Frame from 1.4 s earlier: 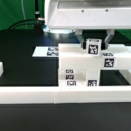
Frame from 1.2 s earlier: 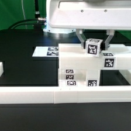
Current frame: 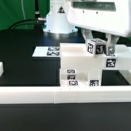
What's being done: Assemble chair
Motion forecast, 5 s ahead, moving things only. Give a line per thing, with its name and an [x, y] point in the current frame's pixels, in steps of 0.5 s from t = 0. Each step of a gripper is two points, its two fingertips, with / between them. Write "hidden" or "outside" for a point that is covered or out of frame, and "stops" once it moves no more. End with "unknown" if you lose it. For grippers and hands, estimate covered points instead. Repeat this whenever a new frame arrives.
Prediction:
white chair assembly: [98, 65] [98, 65] [98, 65] [98, 65] [98, 65] [99, 64] [100, 64] [101, 64] stops
gripper: [94, 48]/[106, 52] [87, 48]/[115, 51] [83, 51]/[114, 51] [82, 53]/[112, 50] [88, 53]/[107, 50] [90, 52]/[103, 51] [90, 51]/[103, 52] [89, 51]/[101, 53] [84, 41]/[115, 40] [82, 39]/[114, 36] [86, 20]/[114, 17]

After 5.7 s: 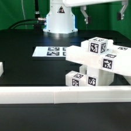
gripper: [91, 23]/[116, 20] [91, 24]/[116, 21] [95, 36]/[117, 34] [95, 40]/[117, 38] [98, 46]/[119, 44] [98, 54]/[118, 52] [97, 55]/[117, 54] [95, 57]/[114, 56] [94, 58]/[113, 57] [94, 60]/[112, 58] [94, 60]/[112, 59]

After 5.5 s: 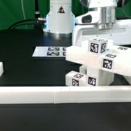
white tagged cube nut: hidden [100, 42] [99, 42] [102, 38] [109, 32] [111, 27] [111, 28] [111, 31] [109, 33] [109, 35] [108, 36]
gripper: [99, 60]/[107, 59] [95, 54]/[103, 53] [96, 48]/[105, 47] [100, 39]/[110, 38] [105, 37]/[116, 36] [108, 30]/[118, 28] [107, 32]/[118, 30] [108, 35]/[118, 33] [106, 37]/[116, 36] [106, 39]/[115, 37] [104, 42]/[114, 40]

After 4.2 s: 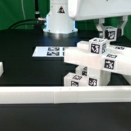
white tagged cube nut: [98, 47] [98, 46] [98, 46] [98, 46] [98, 46] [98, 46] [98, 46] [97, 46] [95, 46] [93, 46] [90, 44]
white tagged cube nut: [109, 34] [108, 36] [108, 37] [107, 38] [107, 38] [107, 38] [107, 38] [106, 38] [106, 38] [107, 38] [109, 38]
gripper: [106, 38]/[116, 36] [105, 39]/[115, 38] [104, 42]/[114, 40] [100, 42]/[118, 40] [98, 37]/[120, 34] [97, 39]/[119, 35] [96, 39]/[118, 35] [101, 39]/[110, 38] [101, 39]/[112, 38] [100, 39]/[112, 38] [103, 39]/[115, 38]

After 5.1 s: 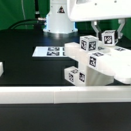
white tagged cube nut: [89, 44] [89, 44] [89, 44] [89, 44] [88, 43] [87, 43] [87, 42] [89, 42] [90, 41] stops
white tagged cube nut: [110, 38] [110, 39] [110, 39] [110, 39] [110, 39] [111, 39] [112, 39] [115, 39] [118, 40] [119, 40] [119, 40]
white chair assembly: [99, 63] [99, 63] [99, 63] [99, 63] [99, 63] [100, 62] [101, 62] [104, 62] [106, 62] stops
gripper: [104, 39]/[115, 38] [98, 39]/[125, 37] [97, 41]/[124, 38] [102, 41]/[119, 40] [104, 41]/[115, 40] [105, 41]/[117, 40] [106, 41]/[117, 40] [109, 41]/[117, 41] [115, 40]/[120, 41] [110, 40]/[128, 40] [109, 40]/outside

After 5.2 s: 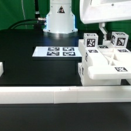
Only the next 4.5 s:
white tagged cube nut: [91, 41] [91, 41] [91, 41] [92, 41] [93, 40] [94, 40] [96, 40] [97, 40] stops
white tagged cube nut: [120, 40] [120, 40] [120, 40] [120, 40] [121, 40] [122, 40] [122, 40] [124, 40] [126, 40] [126, 40]
white chair assembly: [106, 62] [106, 62] [106, 62] [107, 62] [107, 62] [107, 62] [110, 62] [112, 62] stops
gripper: [111, 40]/outside [110, 42]/outside [107, 45]/[130, 41] [113, 44]/[124, 42] [114, 44]/[126, 43] [117, 43]/[128, 43] [119, 43]/[128, 43] [122, 42]/[127, 43] [122, 41]/[130, 44] [118, 42]/outside

